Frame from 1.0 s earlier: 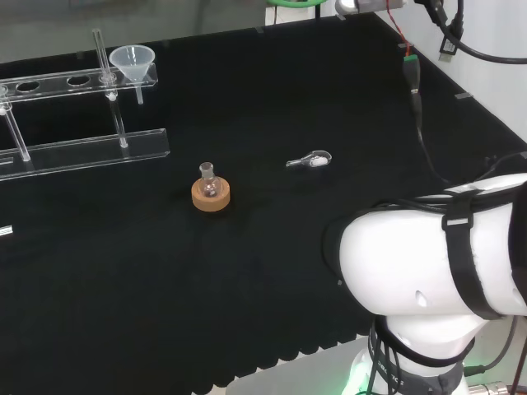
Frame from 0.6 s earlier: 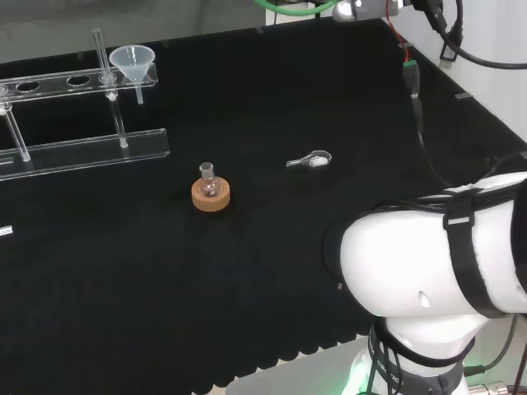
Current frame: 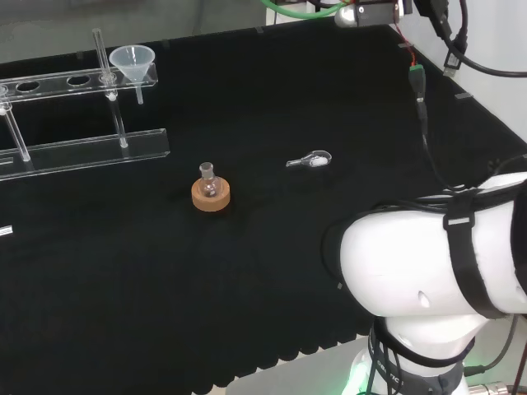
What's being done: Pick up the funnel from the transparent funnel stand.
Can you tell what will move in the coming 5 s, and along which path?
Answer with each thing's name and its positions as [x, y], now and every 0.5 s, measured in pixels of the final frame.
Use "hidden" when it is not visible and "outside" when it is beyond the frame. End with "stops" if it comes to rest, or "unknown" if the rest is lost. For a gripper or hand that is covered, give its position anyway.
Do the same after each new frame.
robot's hand: outside outside outside outside outside [96, 20] [114, 37] [114, 47] [106, 52] [109, 54] [107, 59]

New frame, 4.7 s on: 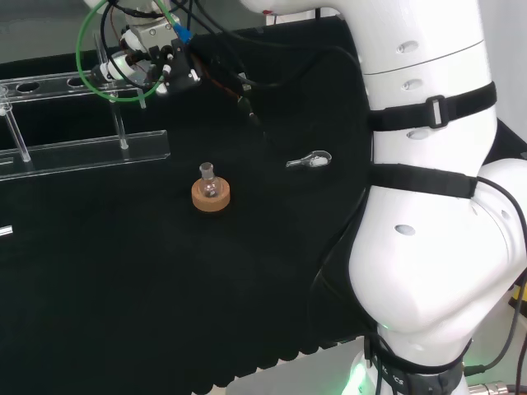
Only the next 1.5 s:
translucent plastic funnel: [135, 70] [133, 61] [131, 52] [129, 43]
robot's hand: [108, 56] [117, 66] [112, 65] [103, 33]

